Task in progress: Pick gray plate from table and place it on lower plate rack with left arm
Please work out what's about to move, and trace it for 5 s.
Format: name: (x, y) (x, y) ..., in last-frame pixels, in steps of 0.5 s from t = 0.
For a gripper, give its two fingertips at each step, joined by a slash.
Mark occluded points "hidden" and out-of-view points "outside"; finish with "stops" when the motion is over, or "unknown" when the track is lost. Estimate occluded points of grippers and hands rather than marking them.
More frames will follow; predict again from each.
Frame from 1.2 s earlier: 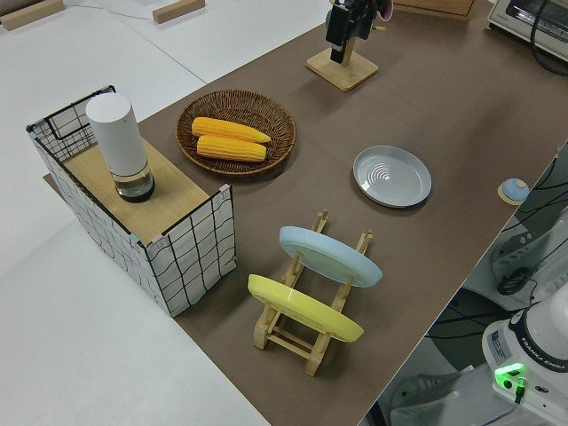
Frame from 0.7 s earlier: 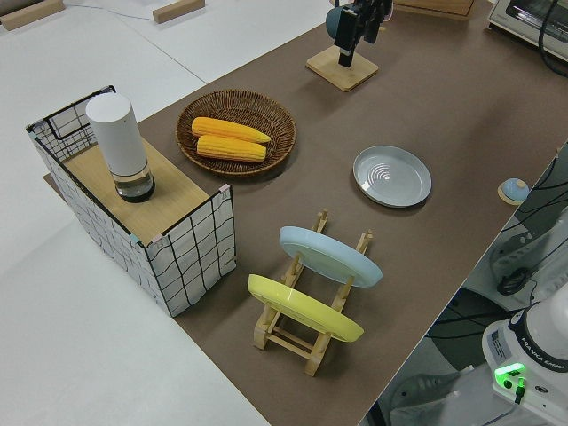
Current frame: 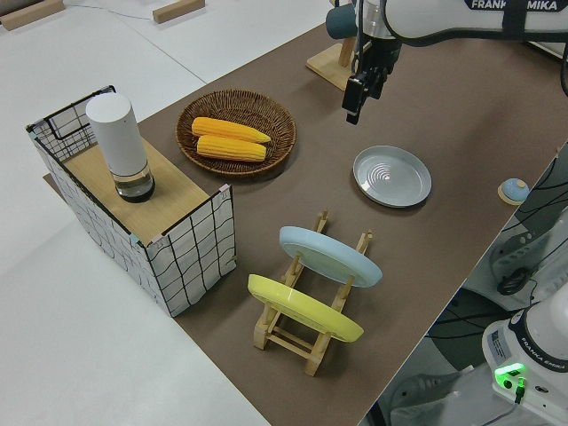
gray plate: (392, 177) (392, 177) (392, 178) (392, 178) (382, 169) (372, 161) (362, 162) (352, 189) (351, 199) (350, 208) (350, 217)
black robot gripper: (351, 122)/(375, 97) (358, 153)/(375, 133) (365, 183)/(375, 169) (371, 210)/(375, 202) (364, 195)/(368, 187) (358, 179)/(361, 172) (353, 170)/(355, 164) (352, 178)/(353, 172) (354, 178)/(358, 172) (357, 177)/(363, 170) (360, 177)/(367, 169)

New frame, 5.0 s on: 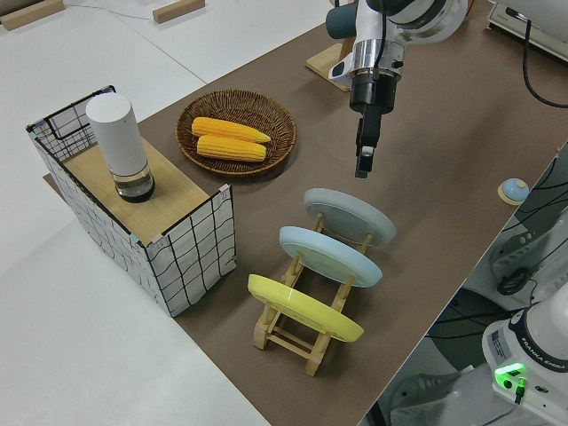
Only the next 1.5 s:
black robot gripper: (360, 177)/(367, 169) (363, 124)/(373, 111) (360, 82)/(377, 63) (353, 60)/(378, 35)

